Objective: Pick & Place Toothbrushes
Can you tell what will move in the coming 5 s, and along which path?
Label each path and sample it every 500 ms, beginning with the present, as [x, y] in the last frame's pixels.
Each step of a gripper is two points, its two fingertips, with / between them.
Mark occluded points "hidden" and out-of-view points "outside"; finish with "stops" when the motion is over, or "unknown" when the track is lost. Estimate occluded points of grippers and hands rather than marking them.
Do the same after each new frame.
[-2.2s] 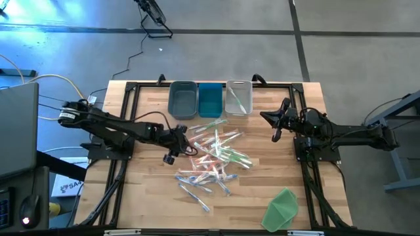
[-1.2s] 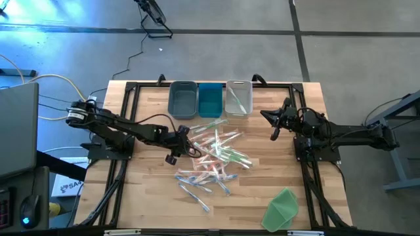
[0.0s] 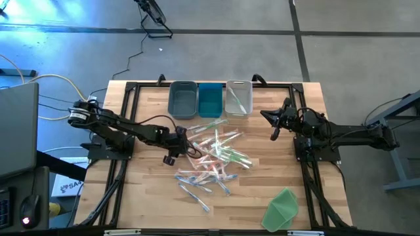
wrapped orange toothbrush: [189, 141] [187, 141] [185, 142] [185, 141] [186, 140] [187, 140] [183, 133] [175, 119] [167, 99] [164, 91] [166, 88]
wrapped orange toothbrush: [199, 146] [191, 146] [182, 145] stops
wrapped green toothbrush: [227, 140] [230, 140] [234, 139] [237, 138] stops
robot's left gripper: [185, 146]/[183, 152] [184, 148]/[183, 151] [184, 149]/[183, 150] [180, 140]/[180, 142] [174, 138]/[174, 140] [174, 140]/[174, 142] [172, 137]/[172, 138] [164, 122]/[165, 123] [159, 107]/[160, 108] [158, 100]/[159, 101] [159, 101]/[160, 101]

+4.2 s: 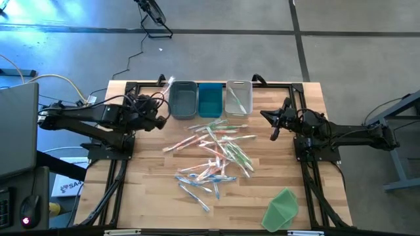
wrapped orange toothbrush: [164, 92] [163, 90] [167, 86] [171, 82] [173, 79] [177, 80] [182, 88] [183, 94] [185, 96] [186, 99] [186, 101]
robot's left gripper: [157, 101]/[158, 102] [158, 99]/[159, 100] [162, 105]/[163, 105] [169, 95]/[169, 95] [169, 87]/[170, 88] [175, 90]/[176, 90] [178, 95]/[179, 96] [180, 101]/[181, 101] [179, 100]/[182, 102] [179, 99]/[183, 102] [181, 97]/[183, 98]

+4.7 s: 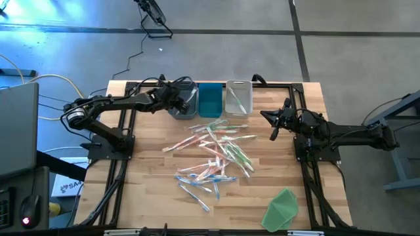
robot's left gripper: [180, 98]/[184, 100] [182, 98]/[182, 98] [184, 99]/[184, 99] [181, 103]/[181, 103] [178, 110]/[178, 110] [172, 118]/[172, 118] [171, 126]/[171, 126] stops

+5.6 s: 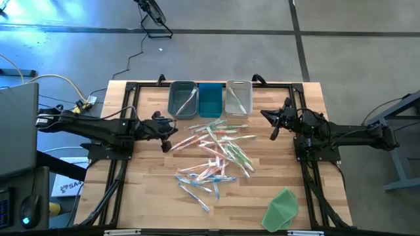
robot's left gripper: [178, 130]/[178, 130] [179, 132]/[179, 132] [178, 132]/[179, 132] [178, 130]/[178, 130] [177, 128]/[180, 133] [177, 129]/[180, 134] [181, 134]/[184, 139] [182, 139]/[184, 144] [181, 139]/[183, 144] [180, 138]/[182, 143] [177, 138]/[180, 143]

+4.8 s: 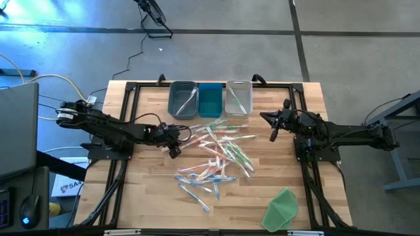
wrapped orange toothbrush: [180, 143] [179, 140] [179, 139] [179, 138] [178, 138] [173, 131] [176, 109] [182, 100] [185, 87] [182, 83] [184, 91]
robot's left gripper: [179, 139]/[181, 143] [174, 138]/[177, 142] [174, 138]/[177, 142] [175, 142]/[176, 142] [175, 145]/[175, 145] [170, 139]/[170, 140] [172, 112]/[172, 112] [177, 103]/[178, 104] [182, 92]/[183, 92] [179, 87]/[180, 87] [183, 92]/[184, 92]

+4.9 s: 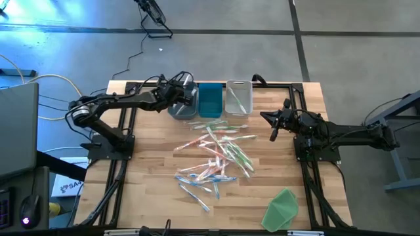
wrapped orange toothbrush: [184, 90] [185, 94] [184, 99] stops
robot's left gripper: [182, 92]/[183, 92] [184, 94]/[184, 94] [181, 94]/[186, 95] [181, 93]/[187, 95] [184, 94]/[188, 97] [185, 98]/[186, 98] [179, 106]/[179, 106] [173, 107]/[173, 107] [172, 113]/[172, 113] [173, 118]/[173, 118] [170, 119]/[170, 119]

